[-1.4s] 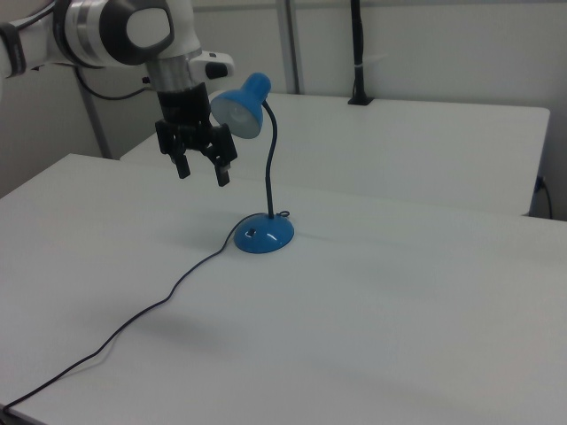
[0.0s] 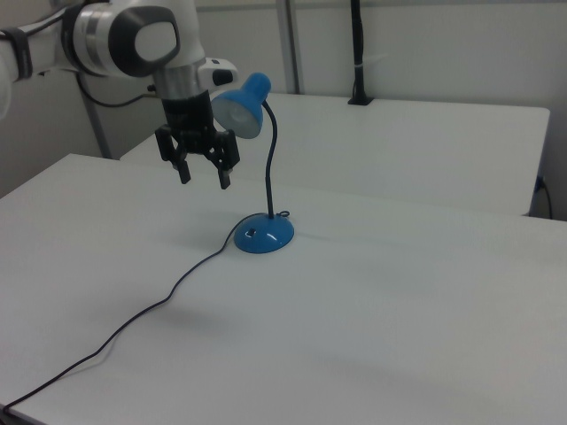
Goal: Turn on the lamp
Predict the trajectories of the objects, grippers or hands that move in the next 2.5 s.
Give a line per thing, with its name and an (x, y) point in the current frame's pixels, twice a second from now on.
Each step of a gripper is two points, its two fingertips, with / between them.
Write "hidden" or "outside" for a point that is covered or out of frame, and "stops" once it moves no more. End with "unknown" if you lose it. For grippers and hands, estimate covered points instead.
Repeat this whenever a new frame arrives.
black robot gripper: (185, 182)/(225, 188) (216, 202)/(228, 203) (235, 217)/(240, 216) (244, 223)/(248, 222) (243, 216)/(247, 215) (241, 209)/(245, 209)

